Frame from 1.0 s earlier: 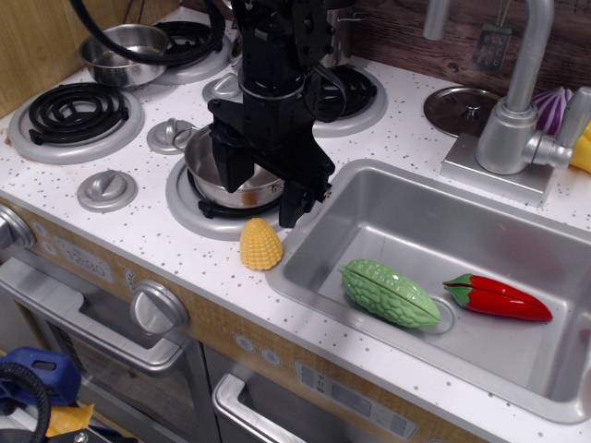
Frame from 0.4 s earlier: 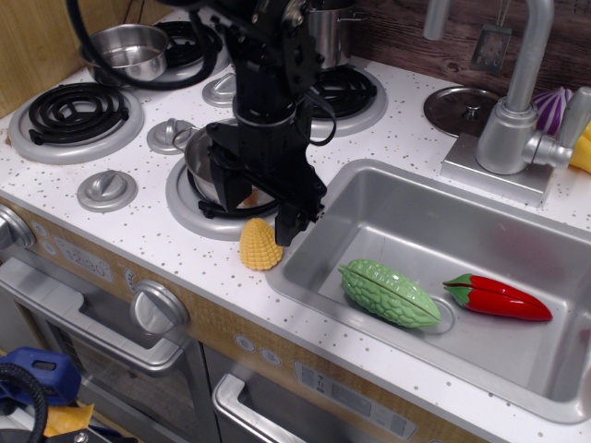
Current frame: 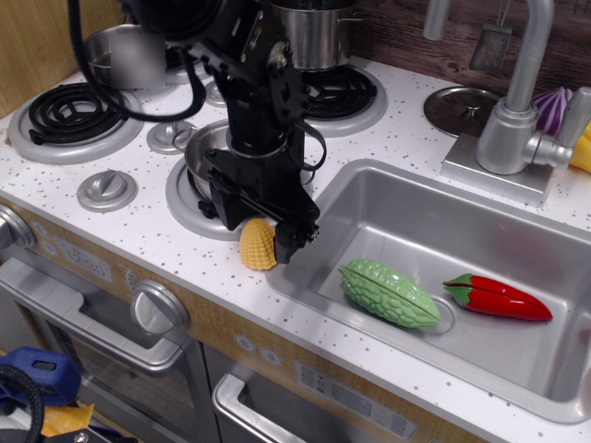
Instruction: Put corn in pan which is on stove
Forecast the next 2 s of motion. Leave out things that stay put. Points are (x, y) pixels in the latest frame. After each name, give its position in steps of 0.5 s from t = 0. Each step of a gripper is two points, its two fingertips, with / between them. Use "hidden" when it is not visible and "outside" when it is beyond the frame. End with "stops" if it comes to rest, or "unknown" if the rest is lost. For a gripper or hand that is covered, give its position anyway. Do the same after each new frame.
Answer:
yellow toy corn: (260, 245) (255, 211) (249, 178) (243, 150) (235, 142)
black robot gripper: (230, 227)/(284, 262) (227, 198)/(275, 231) (225, 170)/(266, 201) (222, 145)/(257, 174) (216, 136)/(244, 165)

